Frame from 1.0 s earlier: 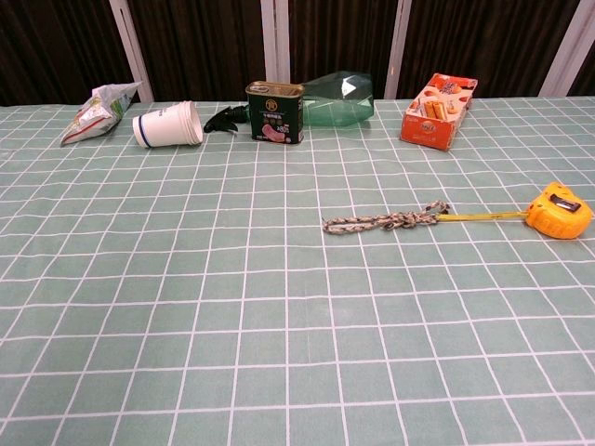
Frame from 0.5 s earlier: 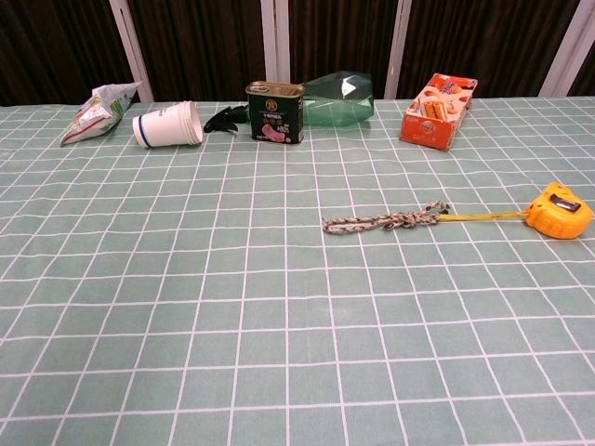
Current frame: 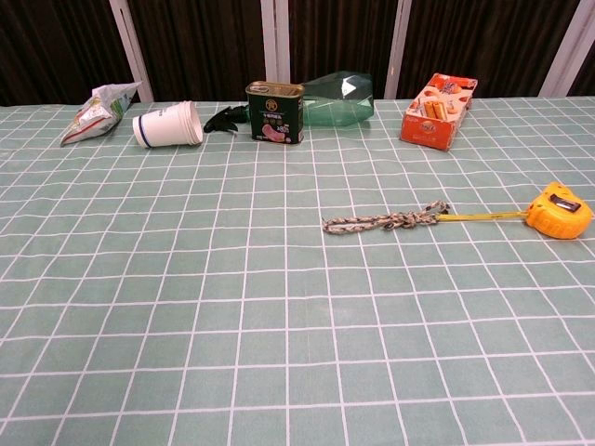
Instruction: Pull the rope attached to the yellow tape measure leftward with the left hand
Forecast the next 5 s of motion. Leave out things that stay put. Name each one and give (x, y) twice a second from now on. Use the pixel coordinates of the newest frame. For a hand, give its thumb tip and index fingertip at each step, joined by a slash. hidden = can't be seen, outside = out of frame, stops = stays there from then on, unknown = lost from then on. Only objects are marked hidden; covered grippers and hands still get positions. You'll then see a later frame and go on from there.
yellow tape measure: (556, 212) (556, 212) (556, 212) (556, 212) (556, 212) (556, 212) (556, 212) (556, 212) (554, 212) (533, 212) (470, 214)
braided knotted rope: (389, 220) (389, 220) (389, 220) (389, 220) (389, 220) (389, 220) (389, 220) (389, 220) (390, 217) (367, 204) (303, 193)
left robot hand: outside outside (177, 164)/(205, 125) (247, 180)/(265, 157) (290, 210)/(302, 194) (312, 233)/(323, 217) (327, 235)/(334, 224) (330, 233)/(335, 225) (331, 221)/(336, 216) (301, 196)/(305, 192) (233, 180)/(238, 175)

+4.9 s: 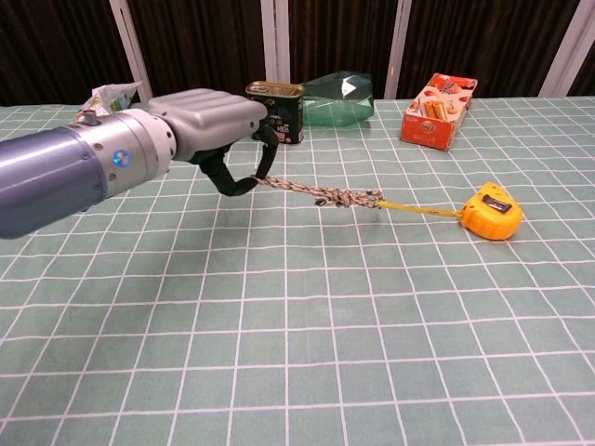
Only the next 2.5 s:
yellow tape measure: (488, 213) (396, 216) (268, 221) (183, 223) (164, 223) (164, 223)
braided knotted rope: (324, 193) (223, 191) (86, 179) (25, 182) (20, 219) (22, 229)
left robot hand: (255, 181)/(259, 177) (145, 175)/(151, 170) (0, 156)/(2, 154) outside outside outside

